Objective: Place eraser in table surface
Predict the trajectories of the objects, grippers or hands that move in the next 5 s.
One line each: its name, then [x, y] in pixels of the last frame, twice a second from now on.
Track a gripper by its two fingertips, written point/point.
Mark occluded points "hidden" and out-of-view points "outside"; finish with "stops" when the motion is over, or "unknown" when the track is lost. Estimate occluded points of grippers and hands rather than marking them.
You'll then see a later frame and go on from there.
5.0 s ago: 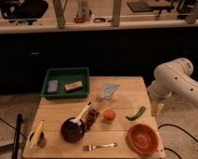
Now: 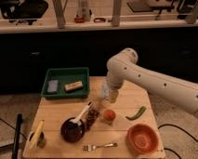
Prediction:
robot's right gripper: [112, 102]/[107, 81] [109, 99]/[105, 79] [107, 97]/[103, 77] [105, 95]/[101, 75] [102, 92]/[98, 73] [99, 90]/[95, 71] [97, 89]/[93, 70] [94, 88]/[91, 70] [91, 88]/[88, 71] [89, 89]/[86, 71] [87, 89]/[84, 72]

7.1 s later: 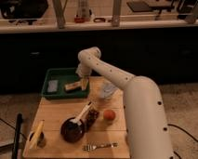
tan and black eraser: [74, 87] [74, 87] [74, 87] [74, 87] [74, 88] [74, 87] [75, 84] [78, 83] [81, 83] [85, 83] [88, 83]
robot's right gripper: [82, 90]/[77, 74] [80, 90]/[73, 76] [79, 91]/[72, 77] [77, 94]/[71, 80] [78, 95]/[73, 83] [77, 90]/[76, 88] [77, 84]/[76, 83] [77, 82]/[76, 82] [80, 82]/[79, 81] [84, 83]/[84, 82] [91, 83]/[90, 82]

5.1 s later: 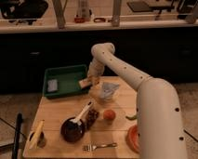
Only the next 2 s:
tan and black eraser: [88, 83] [93, 83] [93, 84] [87, 86] [80, 91]
robot's right gripper: [91, 83]/[91, 82] [96, 83]/[95, 82] [95, 83]/[94, 82] [90, 85]/[90, 84] [84, 89]/[83, 88]

